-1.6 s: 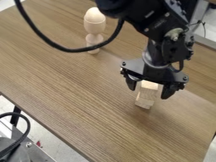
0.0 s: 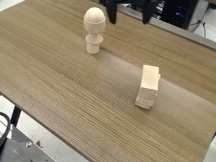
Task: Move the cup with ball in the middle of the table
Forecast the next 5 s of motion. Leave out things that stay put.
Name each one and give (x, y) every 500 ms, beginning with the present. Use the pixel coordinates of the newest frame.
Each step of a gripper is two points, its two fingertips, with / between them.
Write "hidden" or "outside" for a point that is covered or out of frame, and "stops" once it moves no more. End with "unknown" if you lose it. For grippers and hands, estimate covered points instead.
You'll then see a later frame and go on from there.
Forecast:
wooden cup with ball: (94, 25) (94, 25) (94, 25) (94, 25) (94, 25) (94, 25) (94, 25) (94, 25) (94, 24) (98, 20) (105, 13)
small wooden cylinder: (93, 46) (93, 46) (93, 46) (93, 46) (93, 46) (93, 46) (93, 46) (93, 46) (92, 46) (90, 46) (88, 46)
black robot gripper: (113, 23)/(145, 23) (98, 17)/(127, 15) (92, 15)/(120, 14) (87, 11)/(114, 11) (83, 11)/(111, 11) (82, 14)/(109, 14) (82, 17)/(108, 17) (82, 20)/(107, 19) (82, 21)/(107, 20) (87, 17)/(111, 15) (93, 9)/(118, 8)

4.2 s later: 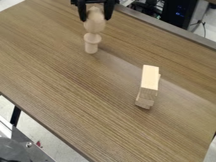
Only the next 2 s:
wooden cup with ball: (94, 24) (101, 17) (111, 21) (125, 40) (134, 52)
black robot gripper: (84, 21)/(107, 20) (90, 14)/(114, 12) (99, 17)/(124, 16) (114, 37)/(138, 37) (122, 48)/(147, 49)

